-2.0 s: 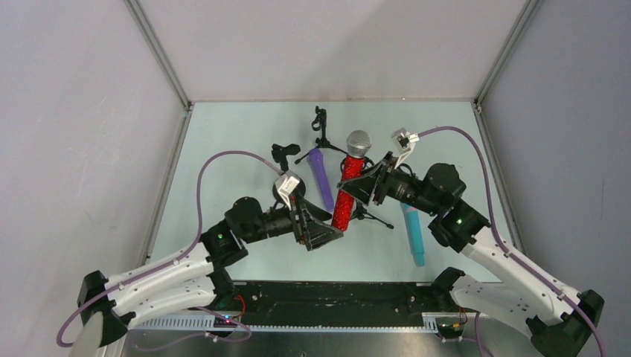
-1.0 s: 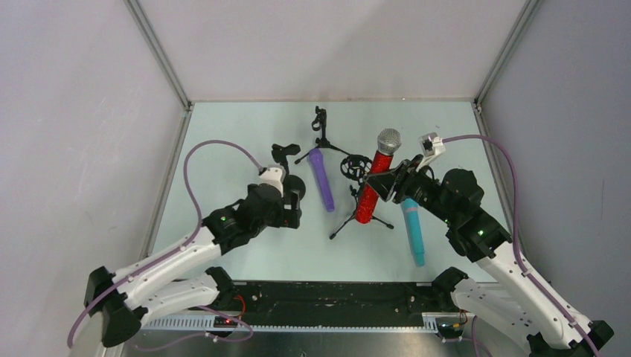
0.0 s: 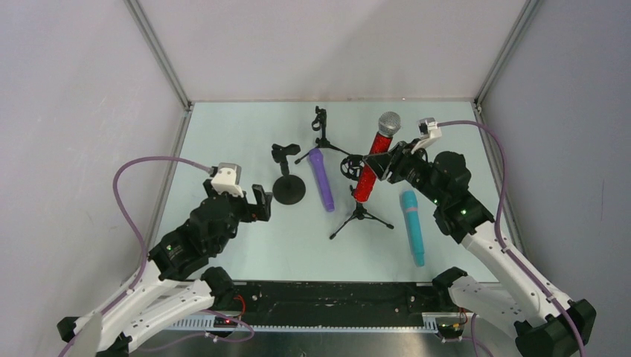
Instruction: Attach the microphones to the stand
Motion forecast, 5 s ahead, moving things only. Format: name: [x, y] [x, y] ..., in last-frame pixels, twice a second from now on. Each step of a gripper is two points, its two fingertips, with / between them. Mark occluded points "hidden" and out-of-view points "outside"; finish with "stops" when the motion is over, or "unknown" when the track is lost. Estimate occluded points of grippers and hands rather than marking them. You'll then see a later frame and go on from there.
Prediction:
red glitter microphone: [376, 156] [375, 134] [371, 120] [367, 118] [357, 124] [359, 130] [362, 132] [364, 132] [362, 132] [360, 132] [358, 135]
robot's left gripper: [240, 189]/[271, 193] [244, 194]/[275, 198] [243, 194]/[274, 200] [227, 195]/[259, 201] stops
robot's right gripper: [365, 156]/[374, 154] [364, 134]/[373, 132] [359, 118]/[369, 115] [355, 121]/[365, 116] [347, 128]/[357, 120] [349, 133]/[359, 126] [352, 134]/[362, 127] [353, 135]/[363, 128] [352, 136]/[362, 129] [349, 139]/[359, 132] [348, 142]/[357, 137]

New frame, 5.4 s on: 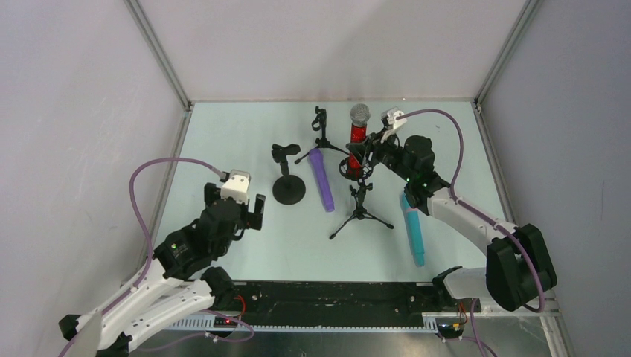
red glitter microphone: [357, 137] [358, 149] [357, 155] stops
robot's right gripper: [348, 144]/[357, 139] [349, 153]/[358, 148] [348, 159]/[357, 153] [345, 160]/[358, 153] [345, 159]/[365, 148] [353, 163]/[373, 152] [365, 172]/[387, 164] [359, 191]/[383, 184] [355, 192]/[375, 186] [352, 190]/[368, 185] [354, 189]/[364, 186]

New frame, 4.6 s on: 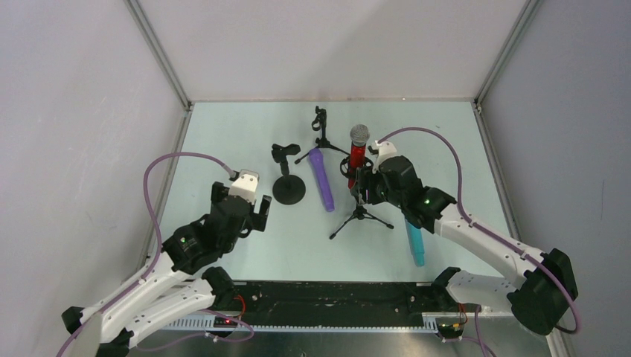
red glitter microphone: [357, 157] [358, 156] [357, 145] [359, 133] [360, 123] [371, 104] [401, 83] [443, 67] [475, 65] [501, 65] [501, 75]
black tripod stand with ring mount: [360, 199] [360, 199] [361, 194] [365, 187] [369, 182] [373, 164] [391, 144] [417, 127] [441, 122] [464, 119] [470, 124]
robot's right gripper: [352, 190]/[368, 185] [354, 189]/[364, 186] [356, 184]/[367, 180] [357, 166]/[368, 162] [359, 155]/[370, 150] [364, 139]/[375, 135] [389, 116]/[401, 114] [422, 98]/[434, 99] [452, 89]/[463, 92] [478, 85]/[489, 90] [481, 92]/[492, 96]

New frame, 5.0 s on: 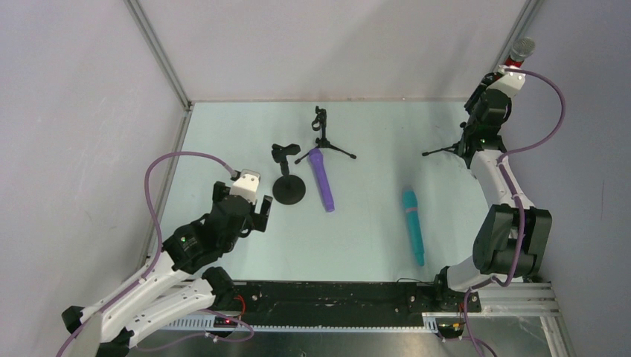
red glitter microphone: [501, 76] [498, 92] [488, 114] [486, 122] [488, 124] [493, 126] stops
black tripod stand with ring mount: [470, 124] [469, 132] [466, 140] [464, 144] stops
robot's left gripper: [233, 198]/[264, 207] [233, 198]/[264, 207] [233, 198]/[264, 207] [233, 198]/[264, 207] [233, 198]/[264, 207] [233, 198]/[264, 207] [234, 198]/[265, 208] [235, 198]/[266, 208] [243, 196]/[274, 204] [264, 171]/[295, 179] [273, 137]/[305, 146]
robot's right gripper: [481, 91]/[492, 96] [485, 93]/[496, 99] [476, 111]/[485, 117] [473, 121]/[482, 128] [459, 124]/[481, 139] [447, 124]/[470, 141] [428, 140]/[452, 155] [410, 167]/[435, 178] [398, 184]/[425, 191] [377, 192]/[404, 192] [335, 184]/[360, 179]

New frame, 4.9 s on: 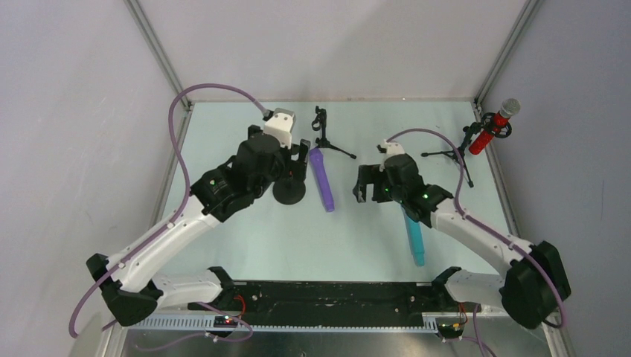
purple microphone: [322, 179] [322, 179] [322, 179] [327, 184] [345, 198] [356, 213] stops
robot's left gripper: [273, 148]/[306, 157] [269, 121]/[302, 130] [262, 108]/[294, 116] [260, 107]/[291, 115] [253, 113]/[284, 119] [250, 111]/[281, 117] [252, 110]/[282, 117] [249, 111]/[280, 116] stops
robot's right gripper: [354, 190]/[380, 187] [319, 187]/[342, 181] [318, 196]/[332, 191] [326, 196]/[334, 193] [343, 211]/[352, 207] [359, 231]/[369, 226] [353, 231]/[371, 222] [342, 208]/[361, 200] [347, 212]/[363, 205] [348, 213]/[357, 209] [348, 213]/[357, 209]

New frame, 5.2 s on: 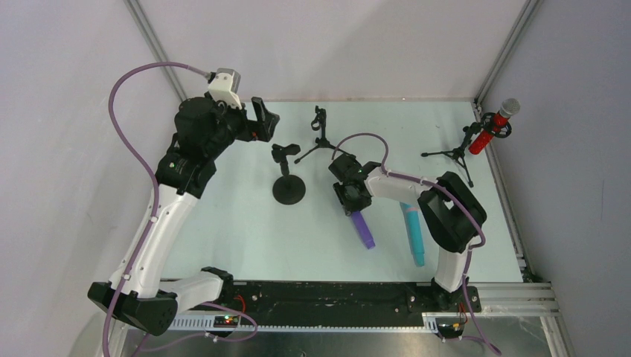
purple microphone: [357, 217] [361, 193] [384, 180] [392, 182] [393, 186] [394, 188] [395, 188] [395, 189] [398, 189] stops
black round-base stand: [287, 177] [287, 177] [287, 177] [287, 177] [287, 177] [287, 177] [287, 176] [288, 174] [303, 177] [326, 177] [339, 196]
robot's left gripper: [248, 111]/[278, 116] [248, 112]/[278, 117] [256, 113]/[284, 122] [267, 122]/[291, 141] [269, 134]/[287, 159] [277, 139]/[293, 163] [284, 142]/[296, 164] [290, 147]/[296, 161] [311, 153]/[316, 168] [335, 151]/[341, 168] [347, 169]/[352, 185]
robot's right gripper: [349, 213]/[358, 209] [354, 190]/[363, 187] [374, 177]/[384, 174] [382, 179]/[391, 175] [383, 184]/[392, 179] [385, 186]/[394, 181] [385, 186]/[393, 182] [385, 187]/[393, 183] [388, 186]/[397, 182] stops

